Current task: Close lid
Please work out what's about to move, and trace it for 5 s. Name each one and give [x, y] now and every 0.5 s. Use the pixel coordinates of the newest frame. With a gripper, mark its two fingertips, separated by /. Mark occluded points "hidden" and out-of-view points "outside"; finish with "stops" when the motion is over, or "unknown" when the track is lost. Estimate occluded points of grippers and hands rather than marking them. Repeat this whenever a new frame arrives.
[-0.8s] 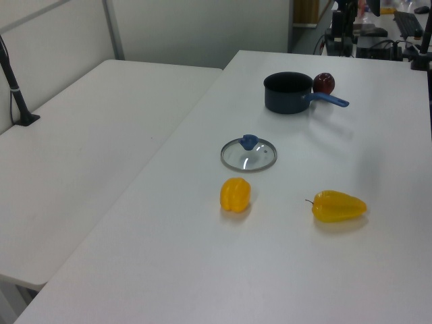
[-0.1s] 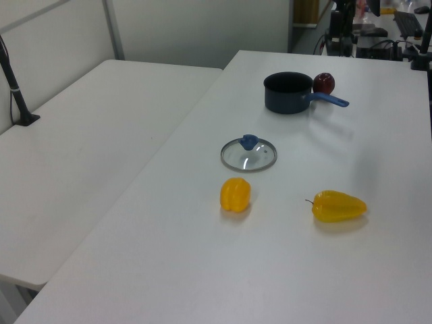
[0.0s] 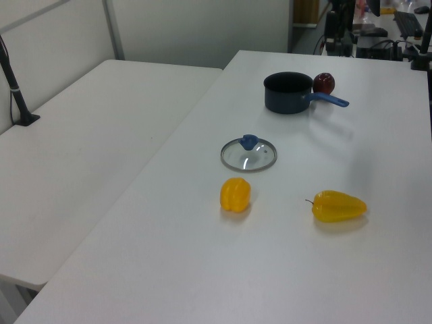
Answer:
glass lid with blue knob: [249, 153] [249, 153] [249, 153] [249, 153] [250, 152] [249, 146] [261, 113] [281, 79] [291, 69] [291, 72] [289, 77]
gripper: [340, 43]/[331, 56] [296, 80]/[283, 92] [263, 124]/[248, 136] [256, 135]/[243, 149] [254, 140]/[242, 152] [252, 140]/[242, 150] [264, 103]/[253, 112] [286, 66]/[275, 74] [296, 56]/[285, 62] [296, 64]/[285, 70] [292, 70]/[282, 76]

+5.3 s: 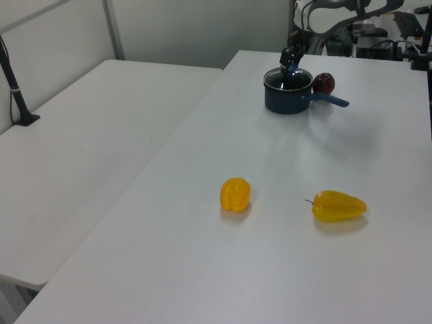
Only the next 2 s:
gripper: [292, 70]/[282, 77] [291, 73]/[281, 80] [295, 66]/[280, 76] [291, 59]/[276, 71] [306, 62]/[293, 78]

